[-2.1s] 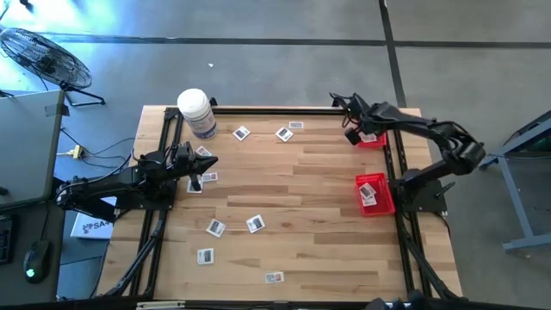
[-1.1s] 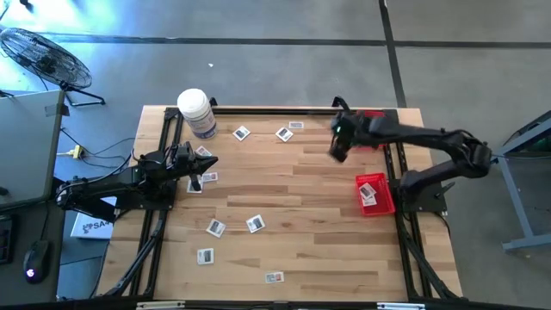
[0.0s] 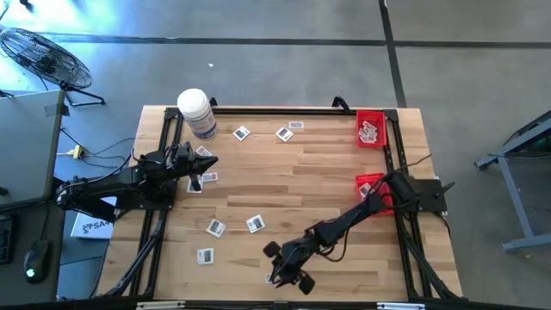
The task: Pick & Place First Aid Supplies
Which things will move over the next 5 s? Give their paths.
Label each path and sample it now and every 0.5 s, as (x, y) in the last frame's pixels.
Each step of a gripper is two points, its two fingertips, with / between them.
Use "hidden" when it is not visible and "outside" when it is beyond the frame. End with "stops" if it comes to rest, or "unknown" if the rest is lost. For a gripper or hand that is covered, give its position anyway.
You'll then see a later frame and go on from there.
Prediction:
small white printed packet: (275, 277) hidden hidden hidden (304, 239) (303, 239) (302, 239) hidden hidden hidden hidden
robot's right gripper: (275, 287)/(270, 281) (279, 276)/(274, 270) (299, 249)/(296, 242) (308, 248)/(305, 241) (311, 250)/(308, 244) (310, 244)/(309, 242) (308, 243)/(307, 242) (304, 249)/(302, 243) (300, 244)/(299, 233) (295, 245)/(295, 235) (299, 240)/(298, 235)

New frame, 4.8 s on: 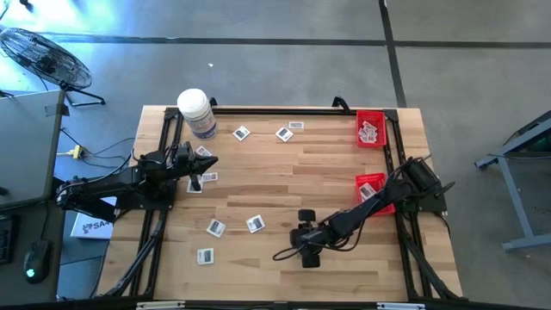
robot's right gripper: (296, 243)/(296, 236) (299, 239)/(298, 236) (297, 238)/(297, 238) (297, 230)/(297, 230) (340, 158)/(340, 158) (364, 125)/(364, 125) (364, 124)/(368, 120) (313, 131)/(317, 125) (284, 143)/(287, 136) (283, 144)/(284, 138) (290, 160)/(290, 154)

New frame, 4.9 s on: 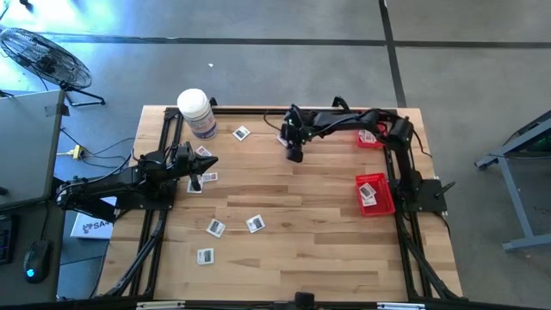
square white packet with dark label: (285, 139) hidden (279, 193) hidden hidden hidden hidden hidden hidden hidden hidden
robot's right gripper: (288, 153)/(288, 146) (289, 197)/(286, 190) (284, 216)/(284, 208) (278, 202)/(280, 195) (279, 202)/(281, 198) (283, 196)/(283, 196) (281, 200)/(281, 200) (283, 204)/(284, 203) (287, 205)/(288, 199) stops

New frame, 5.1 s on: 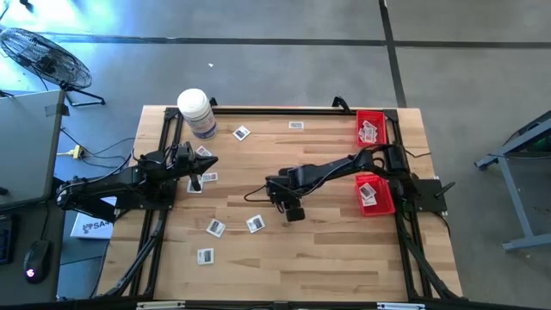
robot's right gripper: (288, 203)/(287, 197) (288, 200)/(288, 199) (313, 196)/(313, 196) (359, 200)/(359, 200) (371, 192)/(371, 192) (372, 193)/(375, 191) (347, 189)/(351, 185) (291, 213)/(291, 208) (259, 233)/(258, 229) (252, 230)/(251, 226) (271, 228)/(269, 224)

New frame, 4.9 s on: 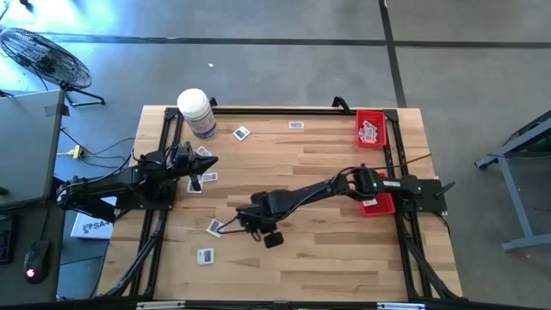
robot's right gripper: (266, 227)/(265, 223) (279, 237)/(275, 230) (276, 236)/(272, 227) (277, 237)/(273, 231) (275, 234)/(273, 231) (274, 230)/(274, 230) (300, 214)/(300, 214) (359, 184)/(360, 184) (363, 188)/(365, 185) (344, 173)/(348, 168) (305, 152)/(308, 147)

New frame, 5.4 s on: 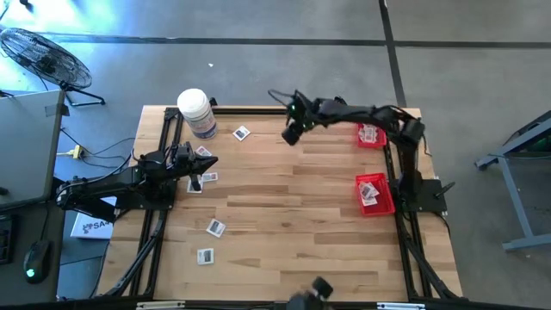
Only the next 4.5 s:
robot's right gripper: (291, 130)/(295, 127) (292, 129)/(295, 126) (294, 150)/(296, 146) (284, 188)/(284, 183) (282, 227)/(280, 222) (269, 248)/(267, 238) (272, 248)/(273, 240) (278, 246)/(279, 242) (277, 244)/(277, 244) (281, 226)/(281, 226)

